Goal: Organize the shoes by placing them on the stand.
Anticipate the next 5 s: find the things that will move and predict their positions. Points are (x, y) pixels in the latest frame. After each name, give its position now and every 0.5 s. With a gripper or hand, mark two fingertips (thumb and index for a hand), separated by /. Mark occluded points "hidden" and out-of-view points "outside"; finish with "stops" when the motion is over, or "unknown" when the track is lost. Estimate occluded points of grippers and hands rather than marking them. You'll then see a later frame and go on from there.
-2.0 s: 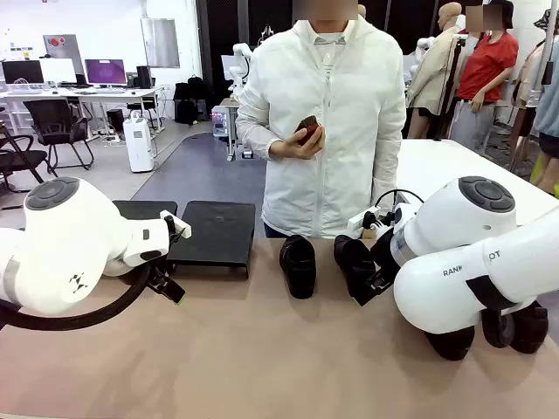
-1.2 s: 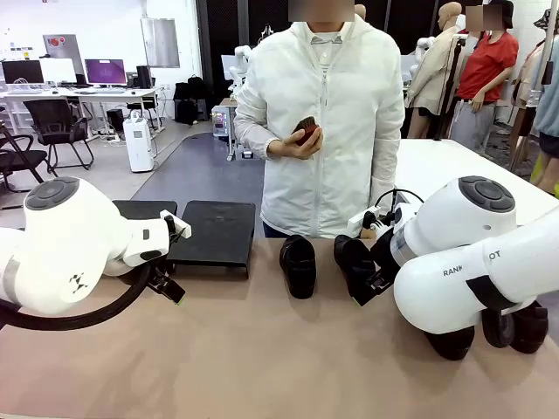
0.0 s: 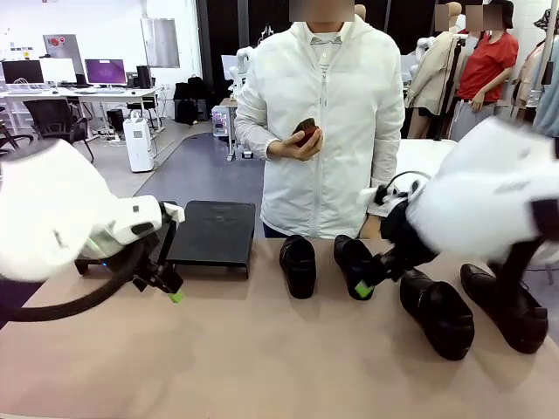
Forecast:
small black leather shoe: (298, 266) (298, 266) (298, 266) (298, 265) (298, 265) (298, 234) (298, 187) (301, 186) (303, 183) (310, 181) (315, 181)
red-brown shoe brush: (305, 133) (305, 134) (301, 134) (292, 136) (282, 138) (276, 140) (273, 139) (273, 139) (283, 141) (291, 162) (297, 162)
hand on the left: (303, 133)/(319, 131) (303, 134)/(319, 132) (299, 135)/(315, 133) (288, 137)/(304, 135) (277, 140)/(293, 138) (271, 142)/(286, 139) (268, 140)/(284, 137) (268, 141)/(284, 137) (280, 133)/(293, 141) (295, 155)/(312, 150) (302, 155)/(319, 151)
hand on the right: (358, 239)/(364, 251) (354, 237)/(360, 248) (321, 201)/(316, 220) (315, 223)/(316, 244) (310, 245)/(316, 268) (308, 223)/(316, 246) (308, 174)/(313, 197) (313, 170)/(318, 196) (315, 168)/(320, 195) (324, 165)/(328, 194) (329, 164)/(333, 193)
robot's left gripper: (176, 298)/(145, 287) (63, 233)/(51, 251) outside stops
robot's right gripper: (395, 279)/(363, 289) (525, 242)/(485, 225) outside outside outside (514, 271)/(469, 250) (501, 273)/(455, 259) (477, 287)/(437, 282) (472, 295)/(433, 290) (477, 297)/(438, 290) (480, 307)/(441, 301)

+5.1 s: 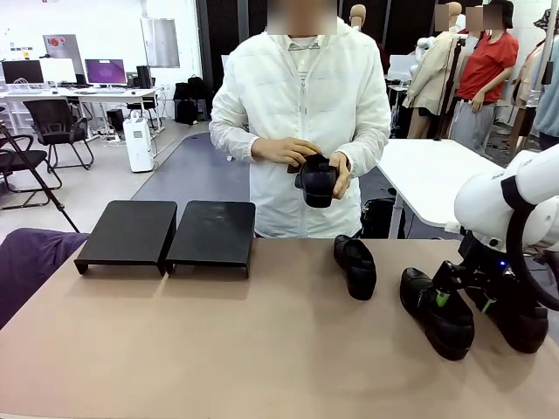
black leather loafer: (438, 313) (438, 313) (437, 312) (450, 288) (517, 249) (513, 245) (462, 242) (499, 241) (536, 240) (409, 254) (284, 280)
small black leather shoe: (316, 181) (313, 181) (311, 179) (307, 179) (307, 175) (306, 191) (301, 241) (301, 253) (301, 265) hidden hidden
red-brown shoe brush: (299, 161) (293, 162) (277, 142) (279, 139) (281, 140) (285, 141) (287, 143) (290, 144) stops
hand on the left: (303, 155)/(321, 151) (298, 155)/(314, 151) (272, 138)/(286, 146) (274, 138)/(290, 141) (277, 139)/(293, 142) (281, 138)/(296, 144) (282, 141)/(297, 147) (286, 142)/(301, 148) stops
hand on the right: (330, 163)/(335, 193) (328, 164)/(332, 194) (327, 161)/(332, 191) (321, 162)/(326, 191) (320, 159)/(325, 187) (318, 177)/(322, 204) (313, 228)/(319, 254) (315, 219)/(321, 242) (317, 210)/(323, 230) outside outside
robot's right gripper: (479, 309)/(440, 303) (467, 315)/(446, 311) (457, 312)/(454, 312) (472, 286)/(471, 285) outside outside (473, 238)/(471, 238) outside outside (446, 227)/(444, 227) (290, 278)/(289, 277)

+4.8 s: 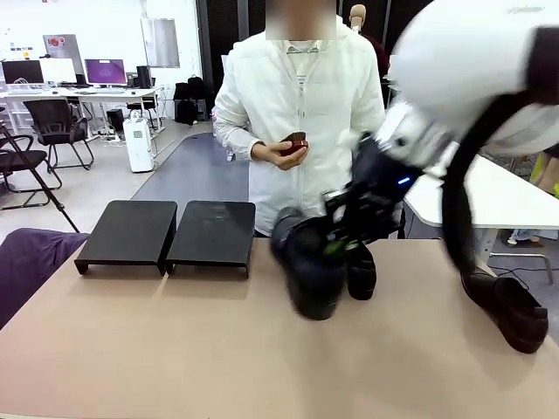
black leather loafer: (308, 264) (246, 304) (231, 333) (231, 348) stops
small black leather shoe: (355, 266) (355, 266) (355, 266) (355, 266) (353, 245) (351, 224) hidden (333, 172) stops
robot's right gripper: (328, 259)/(326, 259) (267, 301)/(265, 301) (248, 334)/(246, 333) (250, 348)/(241, 345) (257, 317)/(228, 301) (342, 265)/(303, 233) (245, 328)/(200, 304) (291, 290)/(251, 265) (546, 247)/(518, 199) outside outside

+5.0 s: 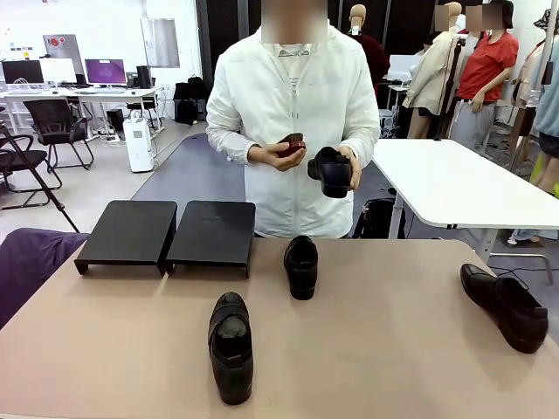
black leather loafer: (231, 348) (231, 348) (231, 348) (231, 348) (231, 348) (231, 348) (231, 348) (231, 348) (231, 348) (225, 342) (198, 311)
small black leather shoe: (331, 172) (340, 176) (352, 176) (355, 176) (357, 174) (359, 171) stops
red-brown shoe brush: (291, 145) (308, 142) (331, 147) (337, 155) (337, 154) (336, 150) (335, 148) stops
hand on the left: (288, 145)/(304, 149) (306, 137)/(319, 146) (332, 139)/(347, 140) (341, 146)/(356, 148) (340, 144)/(356, 146) (338, 140)/(354, 140) (337, 136)/(353, 135) (335, 134)/(351, 132) (334, 133)/(349, 126) (334, 134)/(350, 131) (336, 136)/(351, 135)
hand on the right: (340, 150)/(352, 187) (351, 156)/(361, 191) (365, 157)/(374, 193) (365, 156)/(378, 192) (367, 154)/(381, 190) (370, 151)/(384, 188) (371, 148)/(386, 185) (369, 145)/(383, 183) (368, 144)/(381, 182) (367, 147)/(381, 185) (369, 147)/(384, 186)
robot's left gripper: outside outside (156, 291)/(128, 317) (250, 292)/(213, 320) (251, 312)/(210, 336) (281, 316)/(237, 330) (282, 332)/(237, 342) (277, 343)/(235, 353) (266, 352)/(246, 356) (250, 355)/(248, 355) (225, 321)/(223, 321)

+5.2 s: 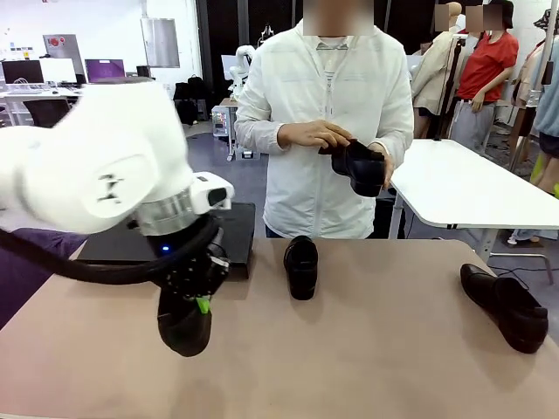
black leather loafer: (187, 299) (192, 310) (170, 262) (169, 220) (180, 213) (181, 217) (184, 222) (185, 225) stops
hand on the left: (336, 136)/(352, 137) (337, 136)/(353, 137) (335, 133)/(350, 133) (334, 132)/(350, 132) (334, 132)/(351, 133) (334, 132)/(351, 129) (334, 131)/(350, 126) stops
robot's left gripper: (205, 309)/(203, 309) (208, 320)/(207, 320) (188, 284)/(187, 284) (167, 224)/(166, 224) (188, 223)/(187, 223) (189, 226)/(188, 226) (190, 228)/(189, 227) (197, 228)/(186, 226) (210, 222)/(183, 219) (193, 217)/(163, 219) (73, 213)/(62, 238)

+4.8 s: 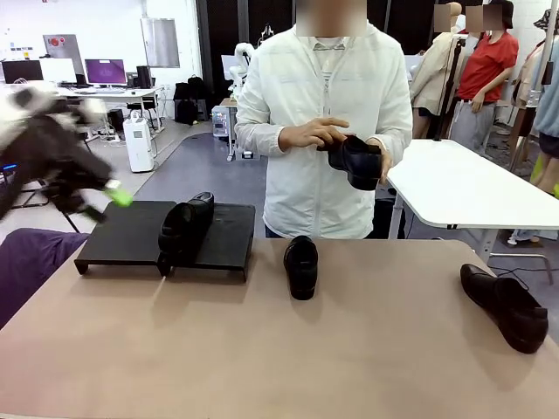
robot's left gripper: (123, 205)/(104, 222) (70, 214)/(60, 239) (70, 214)/(60, 239) (60, 217)/(52, 244) (71, 217)/(60, 244) stops
robot's right gripper: outside outside outside outside (553, 294)/(514, 266) (538, 300)/(496, 288) (530, 297)/(490, 293) (521, 299)/(484, 299) (519, 296)/(483, 297) (512, 304)/(478, 304) (502, 310)/(483, 310)

